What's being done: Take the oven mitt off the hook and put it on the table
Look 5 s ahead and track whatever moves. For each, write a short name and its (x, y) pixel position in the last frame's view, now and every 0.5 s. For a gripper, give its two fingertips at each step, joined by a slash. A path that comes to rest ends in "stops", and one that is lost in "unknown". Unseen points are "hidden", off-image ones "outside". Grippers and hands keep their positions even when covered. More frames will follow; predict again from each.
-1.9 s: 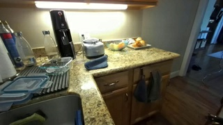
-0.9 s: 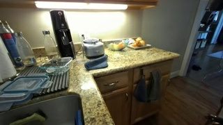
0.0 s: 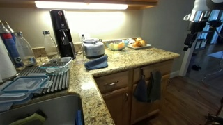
gripper: (189, 48)/(185, 50) (185, 50)/(181, 52) (173, 62)/(168, 63) (168, 69)/(163, 72) (168, 71)/(162, 73) (162, 77)/(156, 79) (159, 79)/(153, 82) (158, 83)/(153, 87) (155, 85)/(149, 89) (152, 84)/(147, 88) (148, 84)/(144, 88)

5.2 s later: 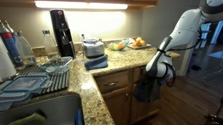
dark blue oven mitt: (141, 90) (141, 90) (142, 90) (144, 91) (146, 93) (148, 89) (146, 79) (144, 68) (142, 57) (139, 55) (140, 57)
gripper: (147, 85)/(143, 88) (145, 87)/(142, 88) (144, 88)/(143, 89) (147, 88)/(147, 88) (149, 89)/(149, 89) (151, 86)/(151, 86) (149, 75)/(149, 75) (146, 61)/(145, 61) (143, 50)/(143, 50) (142, 53)/(141, 54) (141, 53)/(137, 55)

